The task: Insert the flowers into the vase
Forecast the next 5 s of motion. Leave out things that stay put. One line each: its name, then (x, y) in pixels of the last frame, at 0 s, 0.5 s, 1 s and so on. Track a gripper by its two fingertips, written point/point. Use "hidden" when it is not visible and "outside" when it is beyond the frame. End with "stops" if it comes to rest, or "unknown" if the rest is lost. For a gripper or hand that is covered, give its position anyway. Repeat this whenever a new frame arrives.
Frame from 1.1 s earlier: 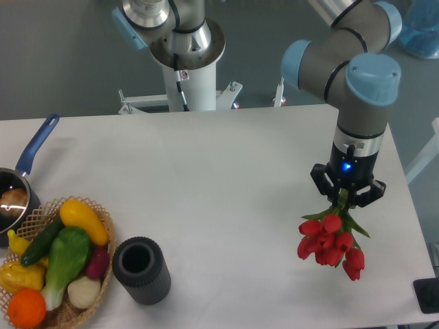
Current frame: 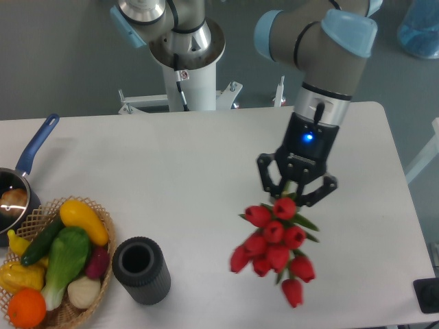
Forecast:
red tulip bouquet: (276, 242) (228, 240) (193, 207) (171, 201) (150, 207) (118, 219) (113, 224) (122, 240) (129, 253) (135, 261) (138, 264)
gripper: (277, 217)/(277, 217) (233, 224)/(233, 224) (195, 197)/(195, 197) (184, 204)/(184, 204) (167, 206)/(167, 206) (124, 228)/(124, 228) (116, 227)/(116, 227) (129, 242)/(129, 242) (135, 251)/(135, 251) (140, 261)/(140, 261) (143, 266)/(142, 262)

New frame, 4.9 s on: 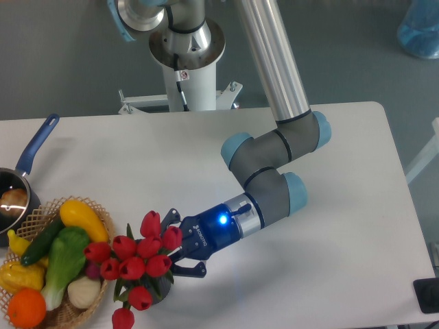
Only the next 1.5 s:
red tulip bouquet: (137, 265) (149, 261) (133, 260) (130, 261)
gripper: (143, 266)/(142, 264) (168, 278)/(147, 236) (181, 273)/(158, 232) (221, 269)/(193, 231)

